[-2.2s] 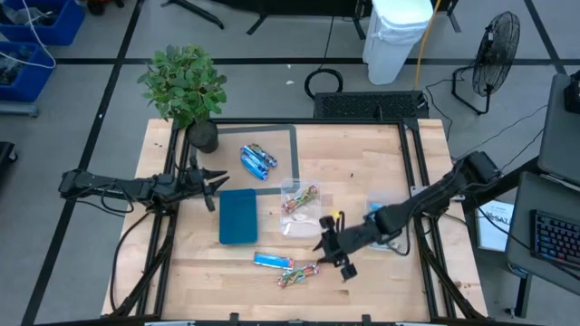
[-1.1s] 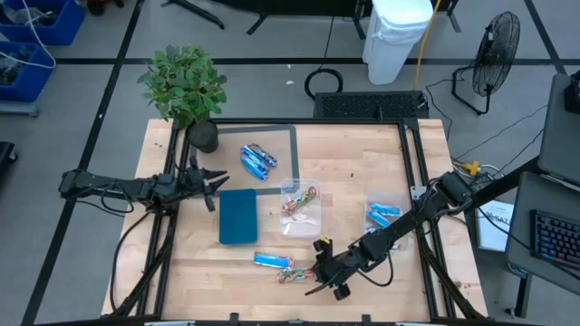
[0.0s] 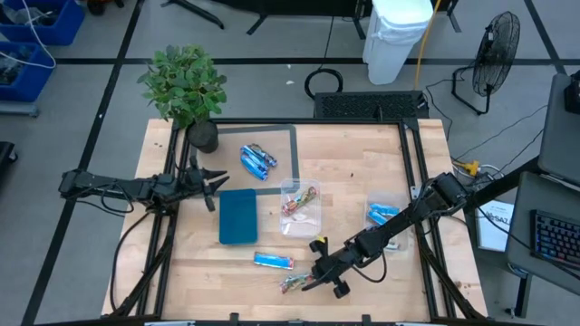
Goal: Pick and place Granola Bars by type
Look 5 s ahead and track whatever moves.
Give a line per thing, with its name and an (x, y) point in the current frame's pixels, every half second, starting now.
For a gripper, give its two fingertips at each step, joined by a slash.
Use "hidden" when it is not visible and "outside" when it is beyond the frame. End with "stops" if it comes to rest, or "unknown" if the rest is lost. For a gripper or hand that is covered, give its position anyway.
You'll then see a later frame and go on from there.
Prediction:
multicolored granola bar: (300, 282) (305, 275) (310, 269) (325, 227) (335, 177) (339, 146) (321, 168) (304, 189) stops
robot's right gripper: (315, 277)/(314, 277) (317, 278)/(317, 278) (326, 265)/(326, 265) (338, 228)/(338, 228) (339, 180)/(339, 180) (348, 144)/(348, 144) (335, 157)/(335, 157) (319, 193)/(319, 193) (311, 203)/(311, 203) (312, 197)/(312, 197) (313, 197)/(313, 197)

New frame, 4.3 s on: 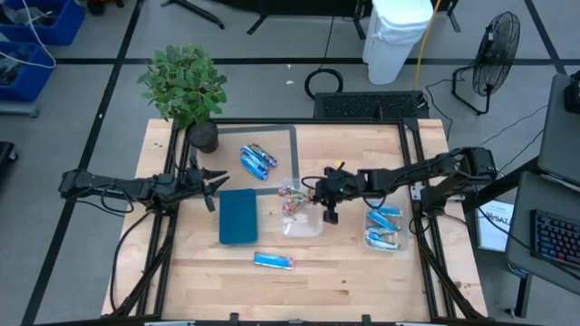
robot's left gripper: (227, 172)/(229, 177) (227, 172)/(229, 177) (227, 172)/(229, 177) (227, 172)/(229, 177) (227, 172)/(229, 177) (227, 172)/(229, 177) (227, 172)/(229, 177) (227, 172)/(229, 177) (226, 168)/(228, 173) (228, 173)/(230, 177) (258, 204)/(258, 210)
robot's right gripper: (311, 199)/(311, 199) (314, 198)/(314, 198) (312, 196)/(312, 196) (317, 195)/(317, 195) (319, 194)/(319, 194) (319, 195)/(320, 193) (315, 194)/(316, 188) (325, 191)/(325, 183) (346, 192)/(346, 184) (350, 199)/(349, 191) (350, 199)/(349, 191)

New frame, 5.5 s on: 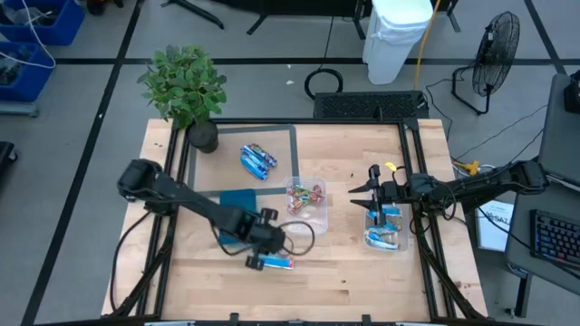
blue granola bar with red end: (274, 261) (274, 261) (274, 261) (272, 266) hidden hidden hidden hidden hidden (292, 199) (299, 201)
robot's left gripper: (275, 241)/(274, 246) (278, 245)/(278, 251) (271, 248)/(271, 259) (270, 254)/(267, 269) (269, 256)/(267, 270) (271, 254)/(270, 264) (270, 260)/(270, 260) (278, 248)/(278, 248) (282, 224)/(282, 224) (296, 203)/(296, 204) (304, 205)/(304, 206)

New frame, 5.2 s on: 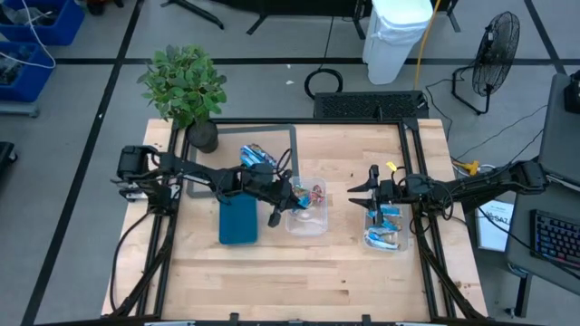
blue granola bar with red end: (302, 201) (304, 197) (304, 197) (304, 198) (304, 202) (307, 207) (311, 213) (314, 217) stops
robot's left gripper: (305, 207)/(305, 207) (308, 200)/(307, 204) (307, 202)/(307, 203) (308, 199)/(307, 205) (309, 193)/(308, 206) (294, 172)/(296, 188) (243, 146)/(250, 158) (251, 148)/(255, 160) (261, 156)/(263, 170) stops

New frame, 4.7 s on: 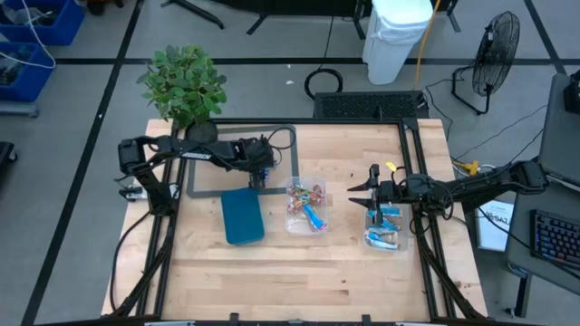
blue and silver granola bar: (256, 160) (258, 162) (259, 164) (259, 166) (258, 176) (255, 187) (253, 201) (251, 219) (246, 216) (250, 216) (255, 220)
teal rectangular lid: (243, 216) (249, 215) (255, 215) stops
robot's left gripper: (262, 159)/(264, 172) (262, 164)/(263, 171) (263, 168)/(263, 169) (264, 165)/(264, 165) (263, 158)/(263, 158) (262, 164)/(262, 164) (257, 205)/(258, 206) (257, 224)/(257, 224) (249, 216)/(249, 217) (250, 214)/(250, 215) (249, 211)/(252, 218)

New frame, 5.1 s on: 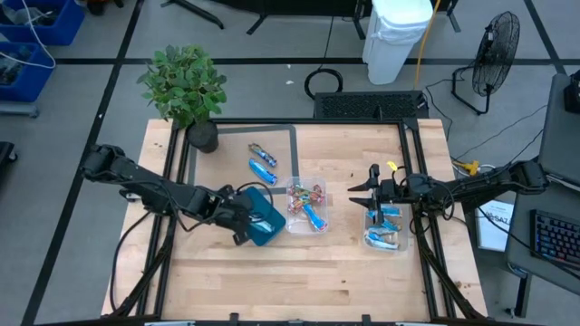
dark blue patterned granola bar: (263, 155) (263, 155) (263, 155) (263, 155) hidden hidden hidden hidden (261, 163) (250, 190) (254, 214)
robot's left gripper: (249, 211)/(252, 218) (252, 155)/(256, 162) (241, 117)/(245, 124) (247, 131)/(250, 145) (265, 145)/(264, 161) (266, 148)/(265, 163) (266, 156)/(266, 157) (268, 154)/(268, 155) (272, 153)/(272, 153) (252, 191)/(252, 191) (255, 214)/(255, 214)

